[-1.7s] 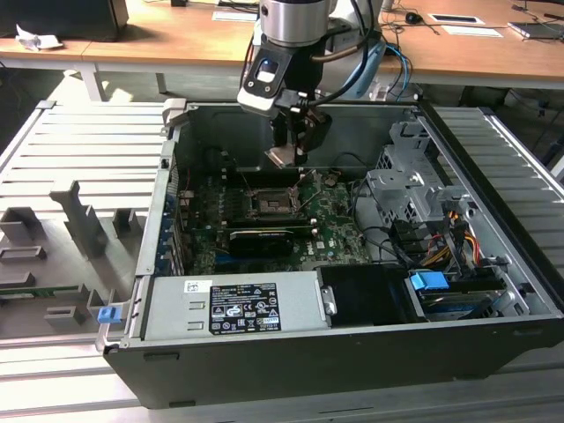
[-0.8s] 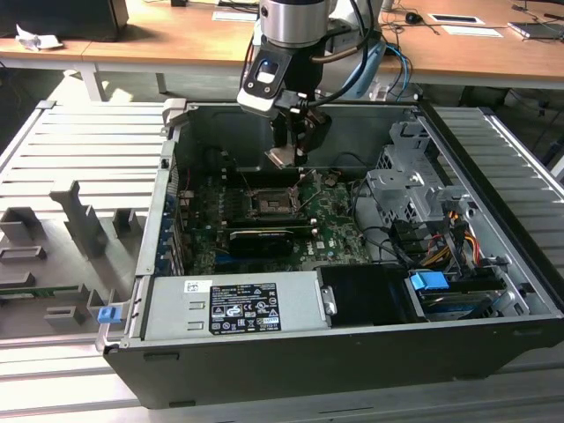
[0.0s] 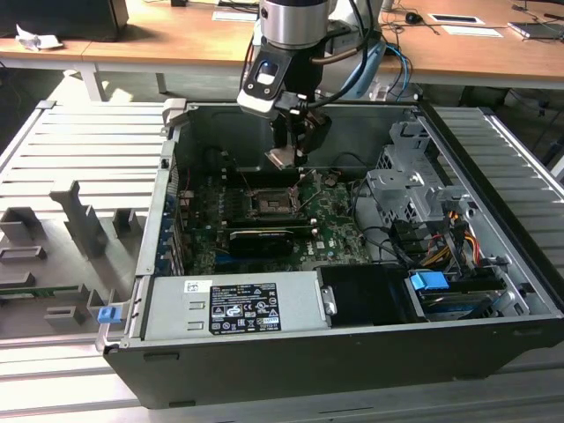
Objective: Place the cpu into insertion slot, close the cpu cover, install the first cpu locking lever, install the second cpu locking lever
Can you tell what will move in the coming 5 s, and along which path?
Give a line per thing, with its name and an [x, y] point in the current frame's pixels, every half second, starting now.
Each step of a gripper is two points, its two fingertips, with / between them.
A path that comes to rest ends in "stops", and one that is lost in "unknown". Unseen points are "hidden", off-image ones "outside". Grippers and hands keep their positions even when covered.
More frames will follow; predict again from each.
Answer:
silver square CPU: [281, 157] [281, 160] [281, 162] [281, 163] [281, 168] [280, 171] [280, 172] [280, 173] [280, 175] stops
gripper: [298, 168]/[281, 152] [297, 172]/[281, 155] [297, 173]/[281, 157] [296, 175]/[281, 159] [295, 181]/[280, 165] [295, 183]/[281, 166] [295, 184]/[282, 167] [294, 186]/[283, 168] [293, 187]/[284, 169] [291, 189]/[282, 171] [290, 192]/[283, 173]

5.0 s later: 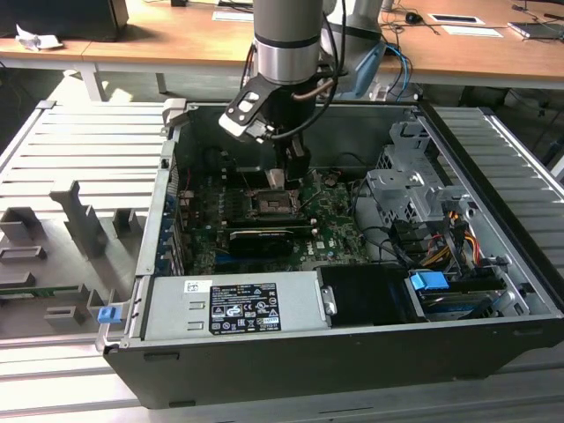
silver square CPU: [278, 178] [277, 183] [276, 187] [275, 189] [274, 192] [274, 195] [273, 197] stops
gripper: [290, 192]/[283, 173] [289, 197]/[282, 179] [288, 200]/[282, 182] [285, 203]/[281, 184] [283, 209]/[281, 190] [280, 212]/[278, 194] stops

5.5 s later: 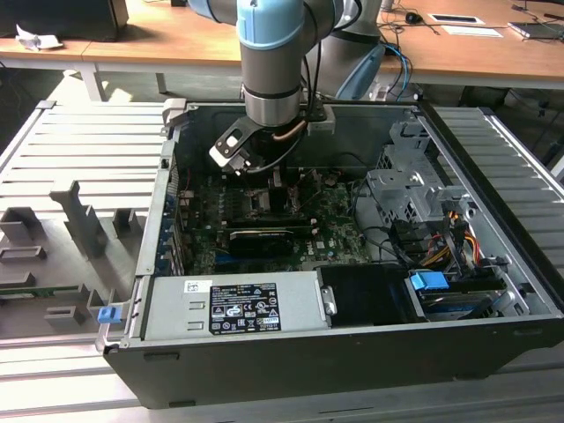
gripper: [277, 214]/[275, 196] [277, 215]/[274, 194] [277, 213]/[275, 192] [277, 207]/[275, 196] [276, 201]/[276, 201] [276, 201]/[276, 200] [276, 200]/[276, 200] [277, 199]/[277, 199] [280, 199]/[280, 199] stops

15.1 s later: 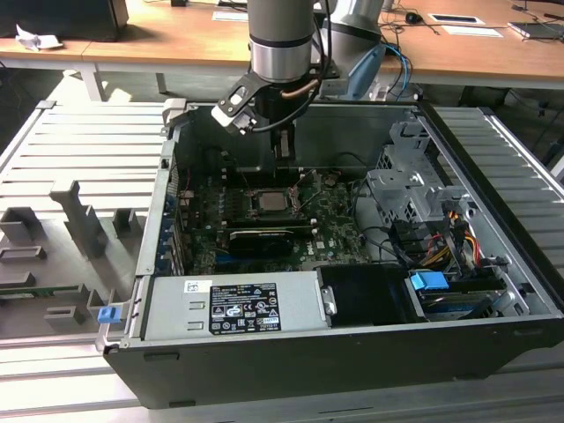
gripper: [282, 180]/[282, 179] [282, 179]/[282, 179] [282, 178]/[282, 178] [288, 176]/[288, 176] [298, 176]/[298, 176] [306, 175]/[306, 175] [311, 175]/[311, 175] [316, 175]/[316, 175] [319, 174]/[319, 174] [322, 174]/[322, 174] [326, 174]/[326, 174]

